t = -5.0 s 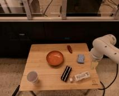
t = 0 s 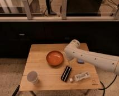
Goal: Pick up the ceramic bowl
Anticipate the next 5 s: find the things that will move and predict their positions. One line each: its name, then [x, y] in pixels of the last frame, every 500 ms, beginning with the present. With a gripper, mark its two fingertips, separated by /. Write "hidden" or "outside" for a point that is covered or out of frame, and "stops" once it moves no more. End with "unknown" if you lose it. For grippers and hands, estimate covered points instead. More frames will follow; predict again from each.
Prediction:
robot's right gripper: [70, 66]/[63, 56] [69, 67]/[61, 57] [68, 67]/[61, 57] [67, 67]/[60, 58] [67, 67]/[59, 58] [66, 68]/[58, 59] [65, 68]/[57, 59] [64, 68]/[56, 59] [64, 68]/[56, 59] [62, 66]/[57, 60] [61, 64]/[58, 61]

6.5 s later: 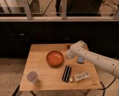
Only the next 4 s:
orange ceramic bowl: [55, 58] [55, 58] [55, 58] [55, 58] [55, 58] [55, 58] [55, 56] [55, 55] [55, 54]
robot's right gripper: [70, 63]/[61, 56] [68, 63]/[59, 56] [66, 64]/[57, 57] [65, 65]/[57, 58] [64, 64]/[58, 60] [61, 63]/[60, 62] [62, 60]/[61, 60] [62, 60]/[61, 59] [62, 59]/[61, 58]

